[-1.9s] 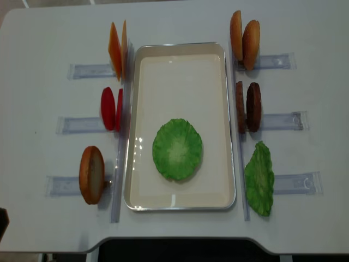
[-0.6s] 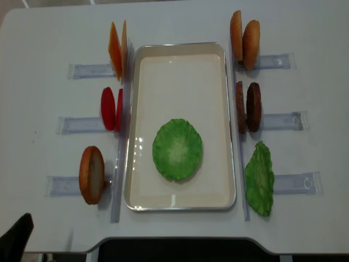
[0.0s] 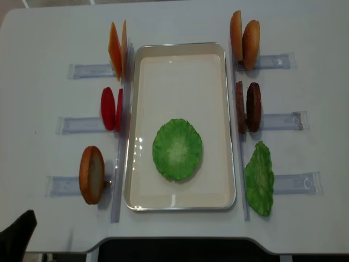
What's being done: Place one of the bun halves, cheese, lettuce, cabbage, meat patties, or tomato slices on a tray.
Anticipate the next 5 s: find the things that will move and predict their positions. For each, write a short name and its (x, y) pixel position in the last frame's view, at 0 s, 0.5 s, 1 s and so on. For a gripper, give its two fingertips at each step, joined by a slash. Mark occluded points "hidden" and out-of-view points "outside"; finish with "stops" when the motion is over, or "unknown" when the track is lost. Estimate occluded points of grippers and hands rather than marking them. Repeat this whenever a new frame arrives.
robot's left gripper: outside/(33, 208) outside/(37, 187) outside/(44, 147) outside/(41, 91) (10, 86)/(52, 81) (46, 91)/(86, 92) (73, 98)/(113, 100) (74, 98)/(113, 100) (82, 101)/(121, 101) (95, 105)/(131, 105) (115, 100)/(149, 100)

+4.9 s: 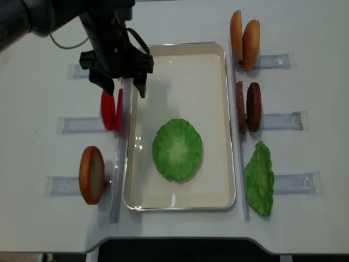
red tomato slice: (119, 110) (119, 110) (119, 110) (119, 110) (119, 110) (118, 110) (117, 110) (118, 108) (126, 104) (142, 102) (156, 112)
robot's left gripper: (114, 98)/(149, 98) (109, 103)/(143, 105) (112, 107)/(145, 109) (115, 113)/(146, 115) (115, 115)/(138, 117) (118, 116)/(127, 117) (116, 115)/(119, 116) (121, 115)/(124, 115) (120, 105)/(123, 105) (139, 104)/(142, 104) (156, 114)/(159, 114)

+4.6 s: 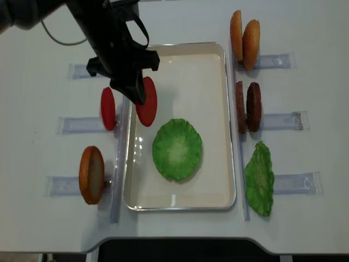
red tomato slice: (146, 102) (160, 116) (174, 130) (178, 134) (182, 137) (183, 139) (182, 140) (181, 141) (180, 142) (177, 144) (176, 148)
robot's left gripper: (148, 105)/(151, 105) (160, 119)/(163, 119) (183, 134)/(186, 134) (186, 141)/(188, 140) (191, 141)/(194, 141) (192, 146)/(195, 145) (191, 146)/(194, 145) (190, 146)/(192, 146) (188, 148)/(191, 147) (176, 152)/(197, 147) (167, 156)/(190, 152)

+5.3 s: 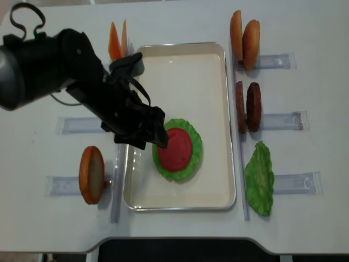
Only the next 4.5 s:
robot's left gripper: (156, 148)/(181, 145) (106, 136)/(135, 139) (92, 128)/(121, 131) (30, 108)/(61, 107) (4, 106)/(36, 104) outside/(5, 144) outside/(2, 200) outside/(9, 212) outside/(12, 207) outside/(22, 207)

